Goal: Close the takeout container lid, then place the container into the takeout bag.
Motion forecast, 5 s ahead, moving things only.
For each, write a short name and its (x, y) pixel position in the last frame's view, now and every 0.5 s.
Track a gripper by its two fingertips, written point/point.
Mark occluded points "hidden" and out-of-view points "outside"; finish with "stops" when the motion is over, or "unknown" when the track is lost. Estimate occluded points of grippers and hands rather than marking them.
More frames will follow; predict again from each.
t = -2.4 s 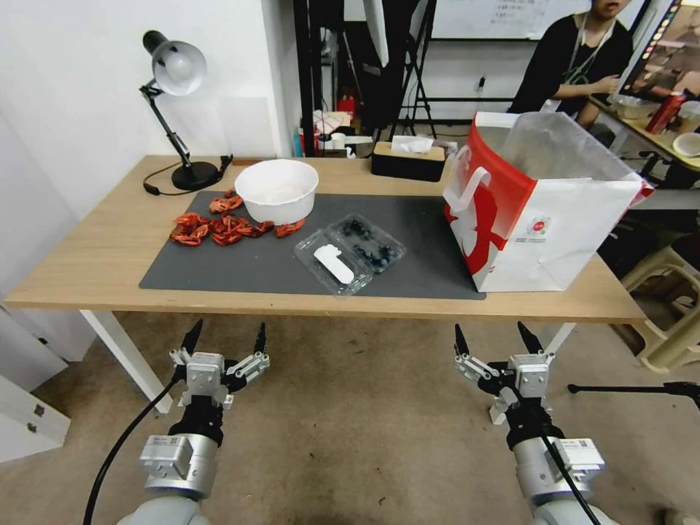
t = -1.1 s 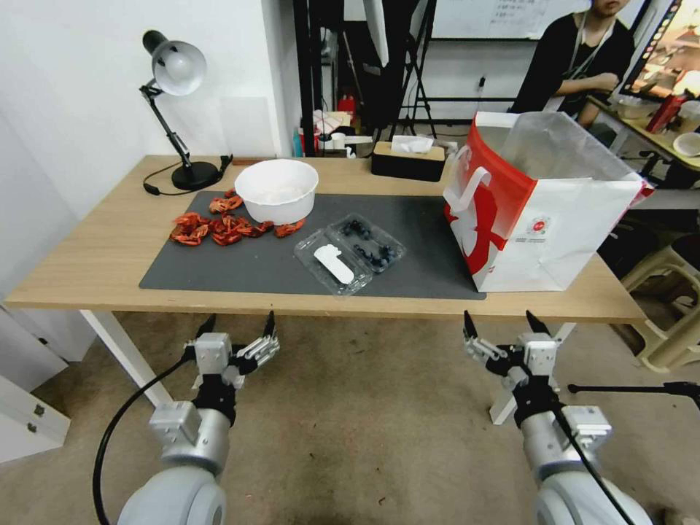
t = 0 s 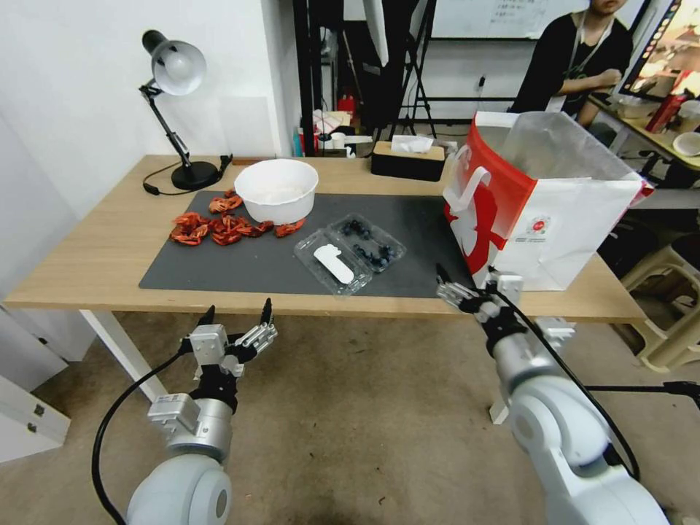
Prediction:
robot's left gripper: (217, 308)/(269, 301) (209, 311)/(262, 302) (205, 312)/(258, 303) stops
robot's right gripper: (485, 266)/(437, 264) (449, 250)/(406, 245) (438, 246)/(396, 243) (436, 248)/(394, 245) (439, 252)/(397, 250) (441, 260)/(399, 258) (438, 265)/(396, 264) (435, 269)/(392, 267) (434, 251)/(389, 248) (502, 232)/(439, 243) (497, 317)/(434, 322)

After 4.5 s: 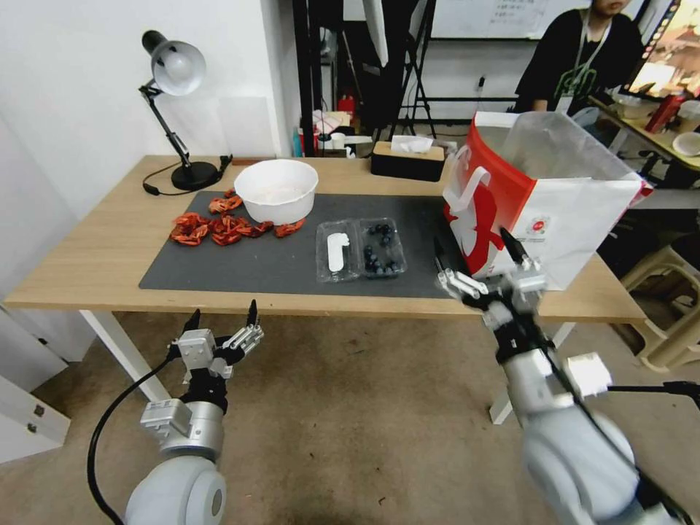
clear plastic blueberry container: (361, 249) (361, 249) (361, 249) (361, 249) (361, 249) (361, 249) (359, 249) (360, 245) (366, 241) (374, 241) (380, 241)
robot's left gripper: (202, 311)/(255, 302) (201, 313)/(254, 304) (236, 301)/(283, 292) (317, 298)/(336, 266) (356, 289)/(369, 250) (354, 283)/(367, 243) (349, 283)/(360, 245) (338, 267)/(355, 235) (342, 250)/(370, 229) (356, 238)/(384, 218) (376, 240)/(393, 206)
robot's right gripper: (502, 232)/(439, 243) (497, 317)/(434, 322) (497, 321)/(435, 324) (497, 323)/(438, 326) (509, 323)/(449, 324) (514, 319)/(454, 319) (518, 318)/(458, 317) (516, 318)/(456, 318) (515, 319)/(455, 319) (520, 319)/(459, 319) (524, 319)/(464, 318)

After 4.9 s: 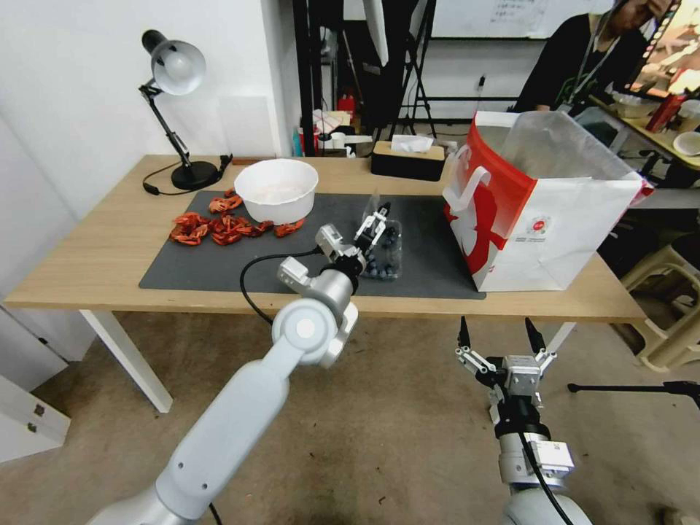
robot's left gripper: (373, 238)/(392, 205) (381, 247)/(395, 220) (386, 251)/(392, 244) (388, 257)/(388, 256) (394, 260)/(394, 260) (397, 258)/(397, 258) (394, 258)/(395, 258) (392, 258)/(392, 258) (392, 258)/(392, 258) (383, 255)/(383, 255) (339, 234)/(350, 232)
robot's right gripper: (524, 319)/(463, 318) (524, 318)/(463, 317) (526, 306)/(466, 303) (526, 291)/(470, 284) (507, 283)/(459, 271) (459, 260)/(424, 242) (431, 254)/(400, 234) (413, 249)/(385, 231) (399, 249)/(385, 241) (390, 248)/(390, 247) (391, 249)/(390, 248)

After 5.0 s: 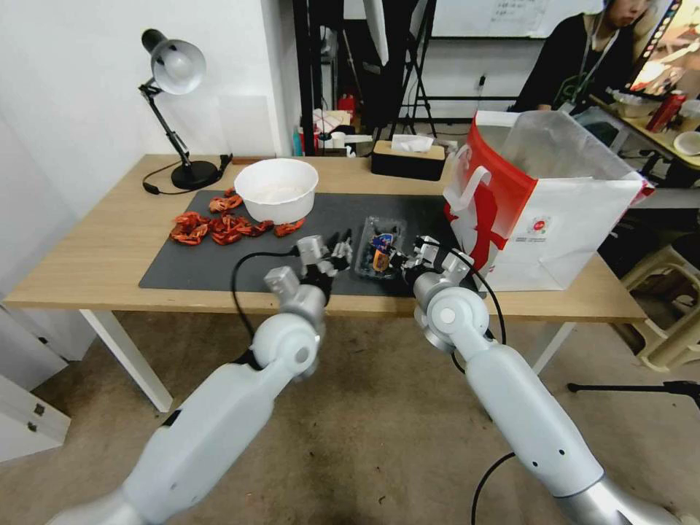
clear plastic blueberry container: (381, 248) (381, 248) (381, 248) (383, 247) (384, 217) (468, 134) (542, 104) (559, 144) hidden hidden hidden
robot's left gripper: (339, 234)/(350, 232) (274, 237)/(310, 238) (222, 268)/(269, 267) (213, 297)/(261, 295) (205, 305)/(253, 304) (204, 304)/(253, 302) (209, 301)/(257, 300) (209, 300)/(257, 299) (206, 302)/(254, 301) (206, 304)/(254, 302) (208, 307)/(257, 305)
robot's right gripper: (391, 249)/(390, 248) (391, 247)/(391, 247) (393, 246)/(392, 246) (395, 244)/(394, 244) (394, 216)/(394, 216) (482, 101)/(482, 101) (580, 94)/(580, 94) (591, 137)/(571, 124) (565, 92)/(524, 73) (510, 184)/(448, 201) (534, 279)/(472, 283)

